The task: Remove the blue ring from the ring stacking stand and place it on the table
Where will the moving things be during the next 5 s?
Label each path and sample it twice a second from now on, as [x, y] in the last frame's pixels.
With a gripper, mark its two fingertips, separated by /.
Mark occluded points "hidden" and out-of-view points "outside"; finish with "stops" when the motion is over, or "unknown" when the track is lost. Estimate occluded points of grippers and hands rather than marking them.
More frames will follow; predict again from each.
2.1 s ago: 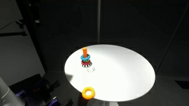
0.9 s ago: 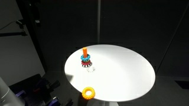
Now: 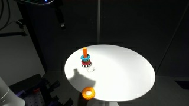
gripper: [63, 30]/[62, 25] [77, 35]/[75, 29] [77, 36]/[75, 30] [78, 38]/[76, 33] [84, 49]/[82, 42] [86, 54]/[83, 46] [88, 56]/[86, 49] [91, 58]/[88, 50] [92, 58]/[89, 51] [92, 61]/[90, 53] [93, 63]/[90, 55]

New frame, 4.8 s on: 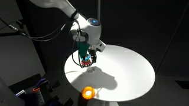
gripper: [93, 63]/[90, 55] [93, 63]/[90, 55] [92, 64]/[89, 56] [91, 63]/[88, 56] [90, 63]/[87, 57] [89, 63]/[86, 56] [89, 62]/[87, 57] [89, 62]/[87, 58] [88, 59]/[88, 58] [89, 61]/[87, 58] [89, 64]/[86, 56]

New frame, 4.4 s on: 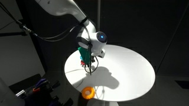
blue ring: [85, 57] [85, 58] [85, 58] [85, 58] [85, 58] [85, 58] [85, 58] [86, 56] [87, 52] [88, 47] [90, 44]
gripper: [88, 60]/[88, 58] [89, 63]/[86, 56] [89, 64]/[86, 56] [88, 64]/[85, 57] [87, 62]/[85, 57] [87, 62]/[85, 57] [87, 60]/[86, 58] [88, 60]/[86, 57] [89, 55]/[87, 53] [89, 49]/[87, 47] [91, 45]/[90, 43]

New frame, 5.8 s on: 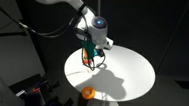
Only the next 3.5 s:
blue ring: [95, 53] [97, 58] [99, 64] [103, 70] [105, 71] stops
gripper: [99, 56]/[98, 53] [101, 63]/[100, 60] [101, 66]/[100, 64] [103, 69]/[99, 63] [99, 71]/[95, 64] [94, 67]/[90, 60] [93, 62]/[90, 56] [90, 59]/[87, 53]

